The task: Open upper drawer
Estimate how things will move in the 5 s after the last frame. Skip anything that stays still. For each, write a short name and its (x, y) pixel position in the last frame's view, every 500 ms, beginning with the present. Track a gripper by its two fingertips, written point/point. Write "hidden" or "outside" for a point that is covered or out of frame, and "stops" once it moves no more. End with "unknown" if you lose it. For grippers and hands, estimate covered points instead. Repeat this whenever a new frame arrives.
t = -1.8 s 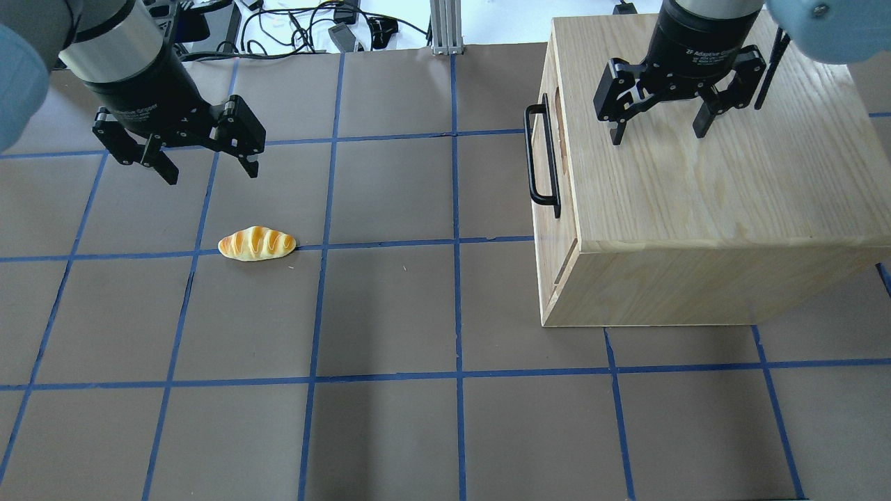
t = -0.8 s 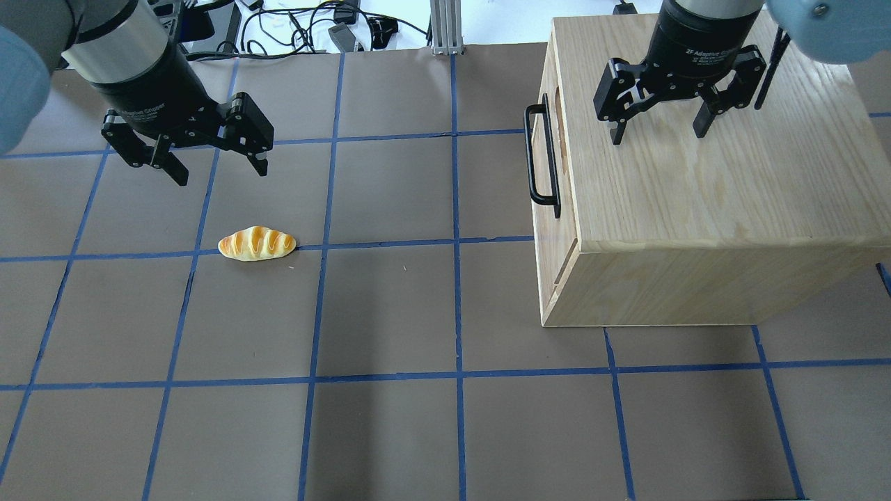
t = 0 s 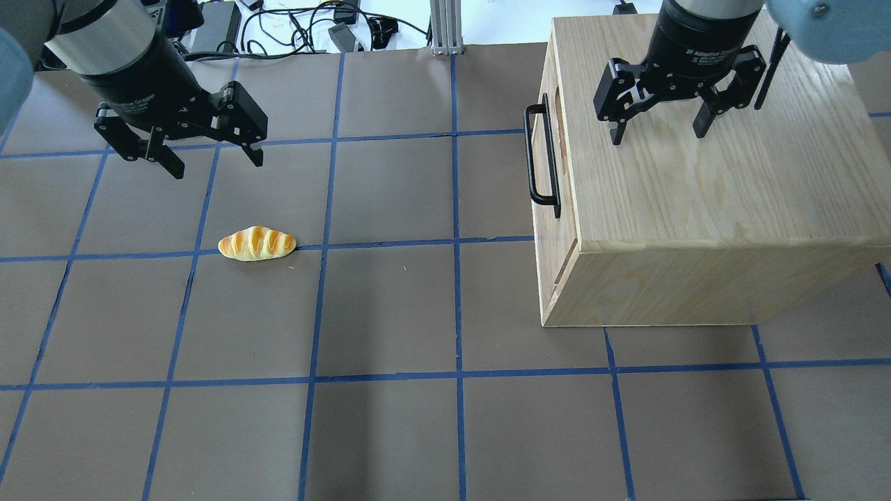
robot's left gripper: (187, 174)/(260, 163) (183, 167)/(256, 155) (213, 153)/(281, 140) (284, 141)/(348, 126) (363, 148)/(425, 127) (422, 156)/(481, 134) (453, 153)/(512, 131) (472, 162)/(530, 143) (481, 164)/(539, 146) (480, 169)/(537, 152) (474, 176)/(532, 161)

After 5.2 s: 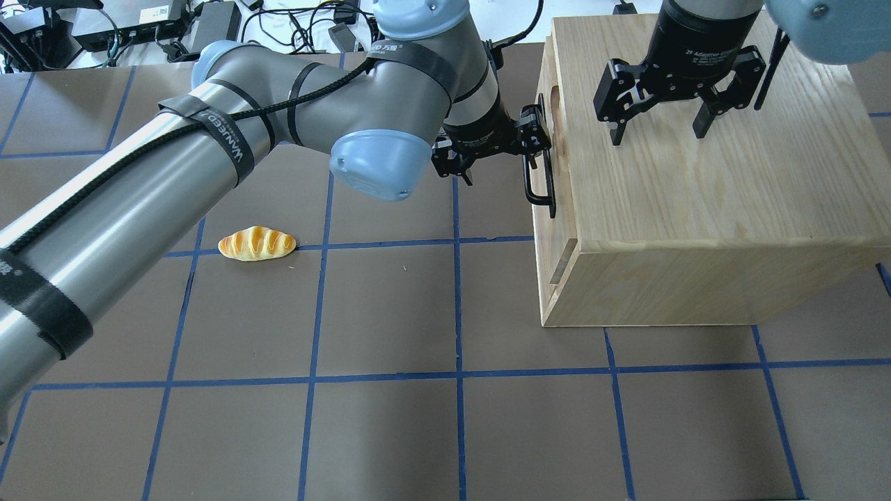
upper wooden drawer with black handle: (668, 163) (661, 163) (654, 163) (642, 163) (630, 163) (623, 163) (619, 163) (605, 164) (594, 164) (579, 164) (565, 164)
robot's left gripper: (472, 178)/(530, 163) (468, 179)/(527, 166) (458, 176)/(517, 164) (445, 172)/(503, 161) (434, 170)/(492, 159) (426, 167)/(484, 156) (420, 167)/(478, 157) (410, 164)/(468, 156) (397, 159)/(455, 152) (384, 156)/(442, 150) (372, 152)/(429, 146)

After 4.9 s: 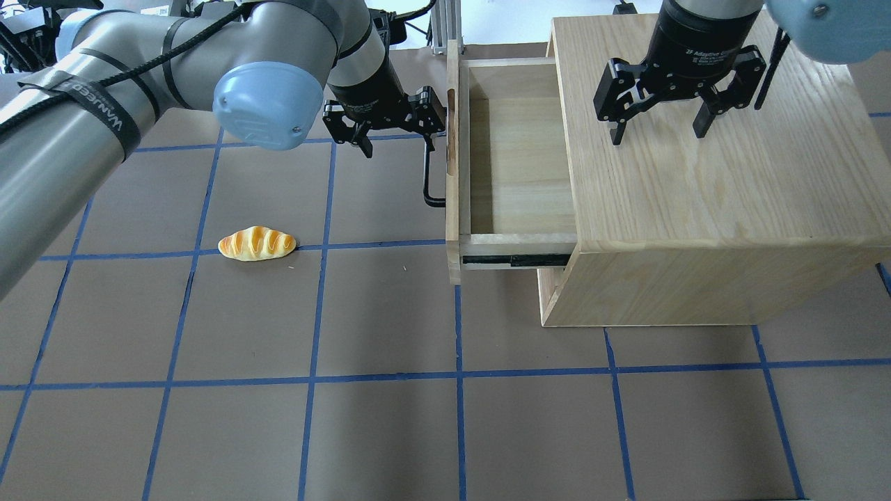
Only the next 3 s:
robot's left gripper: (373, 152)/(431, 146) (364, 150)/(421, 145) (350, 147)/(407, 142) (343, 146)/(400, 143) (344, 145)/(402, 141) (278, 132)/(340, 126) (184, 121)/(250, 117)

